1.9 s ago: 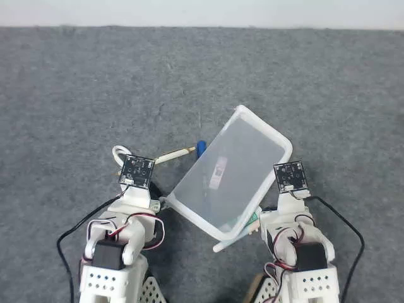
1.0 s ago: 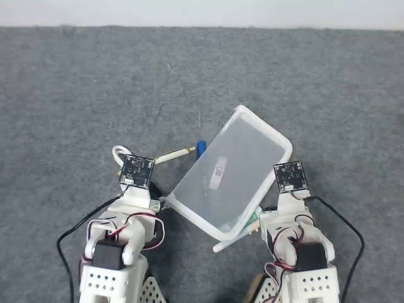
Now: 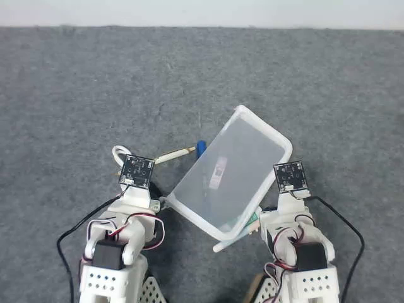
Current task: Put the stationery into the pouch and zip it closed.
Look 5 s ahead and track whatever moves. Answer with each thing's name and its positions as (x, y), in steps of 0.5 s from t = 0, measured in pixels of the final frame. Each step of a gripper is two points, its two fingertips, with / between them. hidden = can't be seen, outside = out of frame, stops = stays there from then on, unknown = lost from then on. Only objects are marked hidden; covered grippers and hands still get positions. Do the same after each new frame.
left gripper: (141, 170)/(145, 170) (141, 170)/(145, 170) (141, 170)/(145, 170) (141, 170)/(145, 170) (128, 169)/(132, 169) (111, 167)/(115, 167) (95, 167)/(99, 166) (83, 167)/(88, 166) (82, 168)/(94, 164) (82, 168)/(100, 162) (82, 168)/(103, 161)
right gripper: (282, 177)/(286, 177) (282, 177)/(286, 177) (282, 177)/(286, 177) (282, 177)/(286, 177) (290, 180)/(294, 180) (299, 184)/(303, 183) (299, 179)/(303, 179) (281, 170)/(286, 169) (248, 181)/(253, 179) (215, 192)/(220, 190) (203, 197)/(207, 196)

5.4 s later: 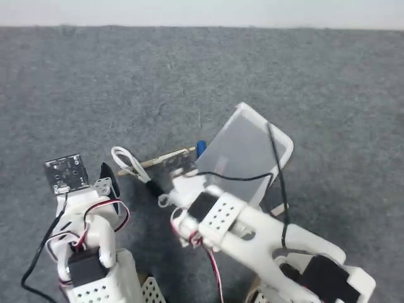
white mesh zipper pouch: (231, 170) (242, 151) (253, 132) (264, 113) (264, 113) (264, 113) (264, 113) (265, 113) (266, 112) (267, 112) (266, 109)
right gripper: (203, 198)/(207, 197) (221, 178)/(225, 178) (239, 159)/(244, 159) (258, 139)/(262, 140) (217, 140)/(226, 142) (192, 143)/(205, 146) (193, 146)/(206, 151) (198, 142)/(212, 149) (203, 140)/(217, 148) (205, 141)/(216, 148) (210, 150)/(214, 151)

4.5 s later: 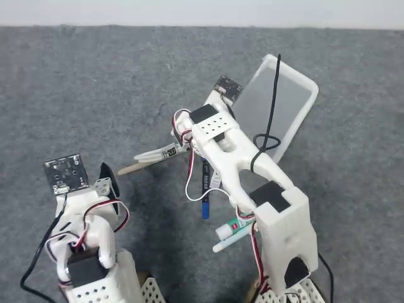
white mesh zipper pouch: (267, 112) (266, 109) (268, 112) (271, 116) (271, 116) (270, 116) (270, 116) (269, 118) (265, 124) (258, 134) (253, 138)
left gripper: (83, 168)/(104, 162) (83, 168)/(104, 162) (83, 168)/(104, 162) (86, 167)/(128, 158) (95, 165)/(138, 160) (95, 165)/(138, 160) (95, 165)/(138, 160) (97, 165)/(138, 160) (106, 166)/(153, 163) (131, 159)/(180, 166) (154, 156)/(203, 172)
right gripper: (205, 141)/(216, 148) (210, 150)/(214, 151) (217, 150)/(222, 150) (219, 151)/(232, 148) (216, 165)/(237, 159) (210, 176)/(232, 172) (212, 184)/(227, 181) (220, 186)/(226, 184) (228, 183)/(234, 181) (230, 186)/(236, 183) (228, 188)/(233, 185)

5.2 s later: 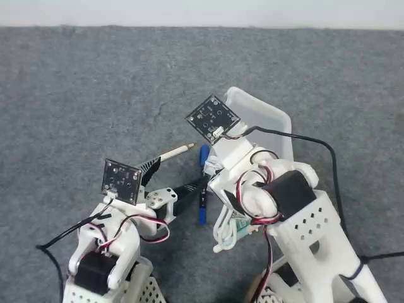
white mesh zipper pouch: (252, 138) (250, 139) (247, 140) (242, 144) (236, 147) (220, 151) (207, 147) (209, 147) (210, 147) (208, 145) (188, 136)
left gripper: (160, 157)/(209, 175) (162, 158)/(209, 177) (158, 157)/(204, 175) (160, 156)/(199, 173) (167, 159)/(190, 170) (162, 160)/(167, 161) (149, 157)/(153, 157) (153, 156)/(158, 157) (158, 156)/(162, 158) (158, 153)/(162, 154) (141, 136)/(145, 137)
right gripper: (227, 187)/(232, 184) (224, 191)/(229, 188) (221, 198)/(226, 195) (215, 208)/(221, 205) (217, 207)/(222, 204) (230, 194)/(235, 190) (249, 183)/(255, 180) (249, 182)/(255, 179) (250, 182)/(256, 179) (250, 181)/(258, 177) (250, 178)/(269, 170)

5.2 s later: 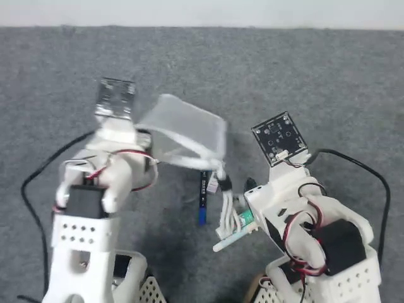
white mesh zipper pouch: (180, 133) (140, 129) (128, 131) stops
small lilac eraser: (216, 176) (216, 176) (216, 176) (216, 176) (217, 175) (220, 179) (223, 180) (222, 182) (200, 158) (181, 139) (177, 145)
left gripper: (134, 129)/(138, 129) (92, 127)/(97, 126) (80, 132)/(84, 131) stops
right gripper: (249, 177)/(273, 168) (246, 162)/(271, 156) (219, 165)/(244, 164) (210, 168)/(234, 169) (211, 167)/(232, 171) (215, 167)/(230, 170) (218, 166)/(232, 168) (215, 166)/(230, 167) (193, 138)/(208, 138) (174, 116)/(189, 115) (166, 125)/(183, 121)

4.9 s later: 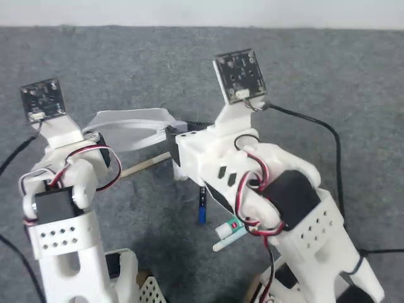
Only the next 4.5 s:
white mesh zipper pouch: (129, 130) (129, 129) (129, 129) (130, 130) (133, 131) (134, 130) (133, 129) (128, 130) (125, 130) (117, 131)
small lilac eraser: (181, 146) (163, 137) (150, 117) (140, 117) (132, 136) hidden hidden hidden hidden hidden
left gripper: (81, 132)/(86, 131) (82, 132)/(87, 131) (83, 132)/(87, 131) (83, 132)/(87, 131) (84, 132)/(88, 131) (86, 132)/(90, 131) (85, 132)/(89, 131) (79, 132)/(84, 131) (76, 133)/(81, 131) (66, 135)/(71, 133)
right gripper: (169, 127)/(186, 123) (154, 117)/(170, 113) (145, 104)/(158, 97) (132, 108)/(145, 99) (122, 133)/(133, 121) (124, 137)/(137, 120) (129, 139)/(143, 121) (147, 134)/(164, 119) (176, 132)/(195, 124) (186, 148)/(210, 143)

